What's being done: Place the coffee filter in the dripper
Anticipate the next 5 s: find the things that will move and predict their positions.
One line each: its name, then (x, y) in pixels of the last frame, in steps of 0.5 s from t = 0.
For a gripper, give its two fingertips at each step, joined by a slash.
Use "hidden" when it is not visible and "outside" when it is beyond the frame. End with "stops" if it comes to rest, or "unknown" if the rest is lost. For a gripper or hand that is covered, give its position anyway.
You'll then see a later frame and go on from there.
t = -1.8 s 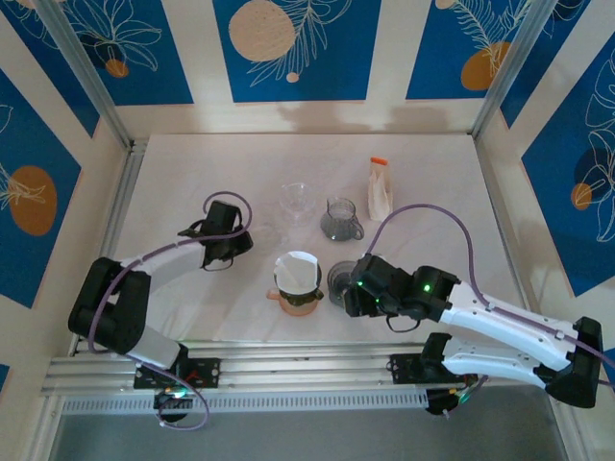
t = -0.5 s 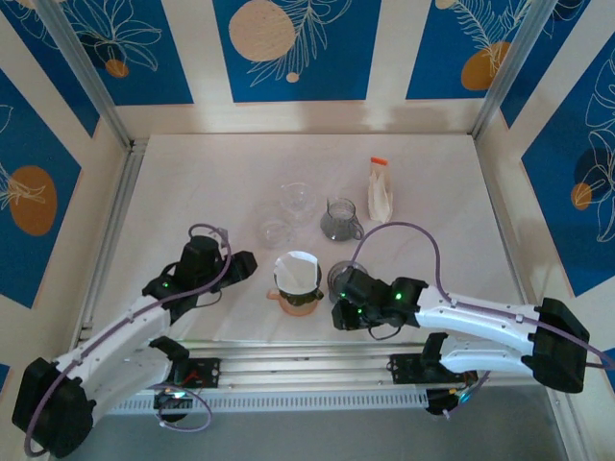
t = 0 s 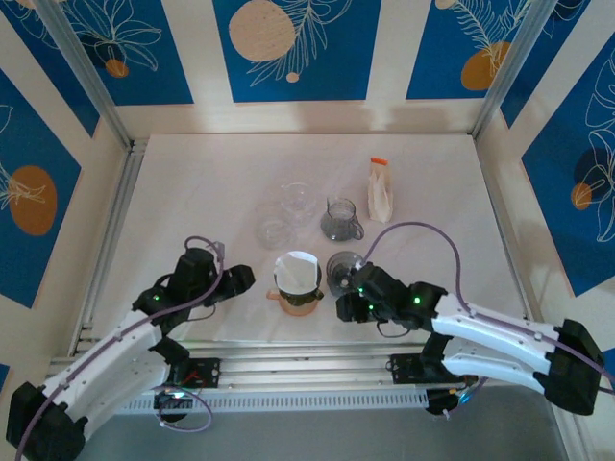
pink mug: (297, 300) (297, 300) (297, 300) (294, 298) (287, 290) (277, 277) (260, 265) (238, 249) (234, 245) stops
dark green dripper with paper filter: (298, 279) (298, 279) (298, 279) (295, 277) (288, 269) (275, 255) (256, 242) (231, 224) (226, 219) stops
robot's left gripper: (237, 281)/(253, 275) (224, 282)/(249, 272) (215, 280)/(241, 269) (210, 279)/(237, 269) (206, 277)/(232, 267) (195, 276)/(222, 267) (188, 278)/(215, 269) (181, 281)/(209, 271) (181, 282)/(208, 272) (192, 295)/(219, 282) (206, 300)/(230, 287)
robot's right gripper: (340, 307)/(355, 305) (331, 326)/(342, 322) (320, 312)/(329, 309) (315, 307)/(321, 305) (304, 301)/(309, 300) (285, 292)/(288, 291) (267, 280)/(269, 280) (241, 263)/(242, 263) (244, 271)/(251, 270) (263, 273)/(279, 269) (273, 223)/(293, 221)

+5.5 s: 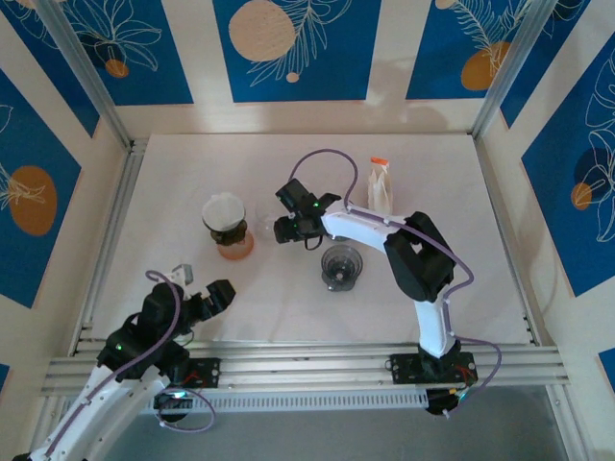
clear glass carafe: (273, 222) (277, 250) (282, 278) (290, 284) (299, 291) (304, 294) stops
clear dripper: (302, 198) (303, 198) (305, 198) (305, 198) (305, 198) (305, 198) (305, 198) (304, 197) (303, 203) (304, 221) (304, 245)
robot's left gripper: (208, 298)/(232, 286) (212, 297)/(235, 284) (217, 297)/(239, 285) (228, 294)/(248, 284) (237, 299)/(258, 290) (238, 298)/(259, 289) (238, 299)/(259, 290) (238, 299)/(260, 291) (237, 295)/(258, 288) stops
robot's right gripper: (283, 234)/(300, 230) (284, 236)/(288, 235) (295, 289)/(299, 286) (319, 310)/(323, 308) (317, 315)/(336, 305) (311, 225)/(331, 223) (314, 191)/(329, 190) (317, 190)/(318, 190) (314, 182)/(315, 182) (325, 226)/(325, 226) (323, 263)/(323, 263)

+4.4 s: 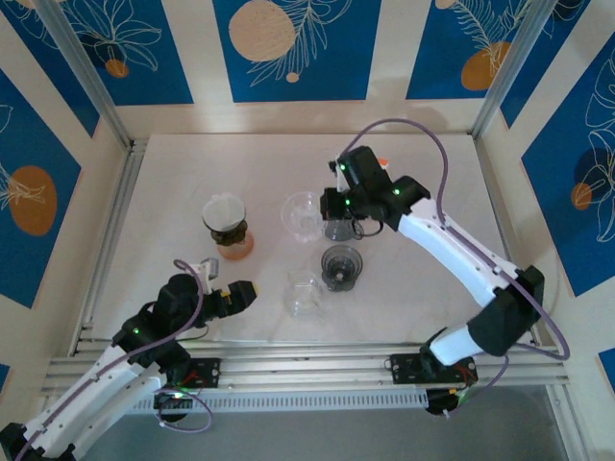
clear dripper: (304, 216) (304, 241) (304, 265) (305, 275) stops
robot's right gripper: (324, 206)/(324, 206) (324, 263)/(324, 263) (322, 265)/(322, 264) (318, 264)/(341, 263) (364, 217)/(382, 220) (375, 180)/(385, 183) (381, 187)/(389, 188) (379, 187)/(388, 188) (381, 191)/(388, 191) (385, 191)/(385, 191) (389, 191)/(390, 191)

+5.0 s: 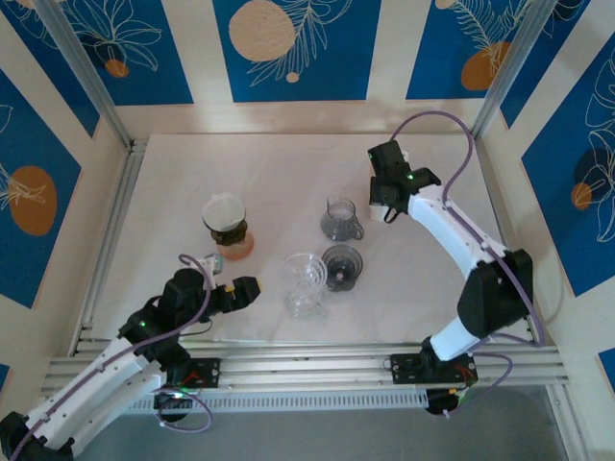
white paper coffee filter: (377, 200) (350, 228) (324, 256) (309, 268) (304, 268) stops
robot's left gripper: (237, 290)/(260, 284) (238, 291)/(261, 286) (239, 291)/(262, 287) (239, 288)/(262, 285) (245, 278)/(267, 277) (257, 274)/(277, 274) (265, 269)/(282, 271) (269, 268)/(284, 270) (271, 269)/(285, 270) (275, 272)/(286, 273) (275, 278)/(286, 280)
robot's right gripper: (389, 191)/(390, 191) (371, 220)/(371, 220) (335, 246)/(336, 246) (322, 254)/(322, 254) (317, 255)/(317, 255) (318, 258)/(319, 258) (312, 260)/(315, 259) (307, 259)/(316, 256) (314, 264)/(314, 264) (314, 264)/(315, 264) (314, 264)/(326, 258)

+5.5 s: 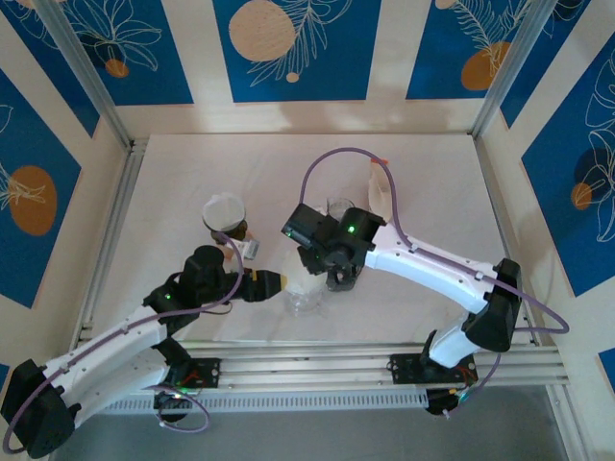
robot's right gripper: (314, 258)/(324, 253) (316, 258)/(321, 256) (314, 259)/(323, 256) (312, 260)/(329, 253) (313, 261)/(331, 254) (316, 260)/(336, 255) (319, 264)/(339, 258) (309, 252)/(326, 246) (307, 253)/(327, 246) (315, 255)/(336, 249) (320, 254)/(342, 250)

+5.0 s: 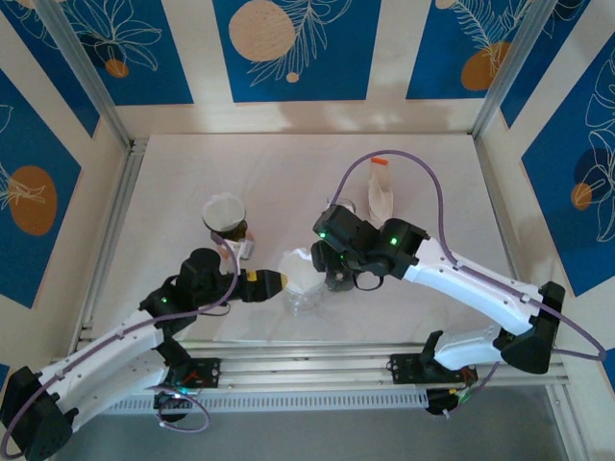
smoky gray dripper: (341, 267) (341, 267) (341, 267) (341, 267) (341, 267) (341, 267) (341, 267) (340, 266) (339, 262) (340, 255) (342, 248)
clear glass carafe: (305, 295) (305, 295) (305, 295) (305, 295) (305, 295) (305, 295) (300, 292) (293, 283) (286, 273) (283, 268) (280, 265)
clear dripper: (303, 275) (303, 275) (303, 275) (303, 275) (303, 275) (303, 275) (299, 271) (292, 261) (284, 252) (280, 247) (277, 243)
white paper coffee filter: (302, 271) (302, 271) (302, 271) (302, 271) (302, 271) (302, 271) (299, 266) (291, 257) (284, 247) (280, 242) (277, 239)
robot's left gripper: (270, 278)/(286, 279) (260, 264)/(277, 269) (237, 280)/(256, 281) (236, 293)/(255, 289) (237, 296)/(256, 291) (239, 298)/(258, 292) (239, 297)/(256, 291) (238, 299)/(255, 293) (238, 302)/(254, 296) stops
robot's right gripper: (320, 255)/(342, 250) (334, 261)/(355, 257) (328, 312)/(345, 302) (325, 326)/(341, 314) (319, 322)/(332, 313) (317, 318)/(327, 311) (314, 310)/(325, 305) (309, 298)/(319, 294) (306, 284)/(317, 282) (306, 269)/(316, 268) (307, 258)/(317, 258)

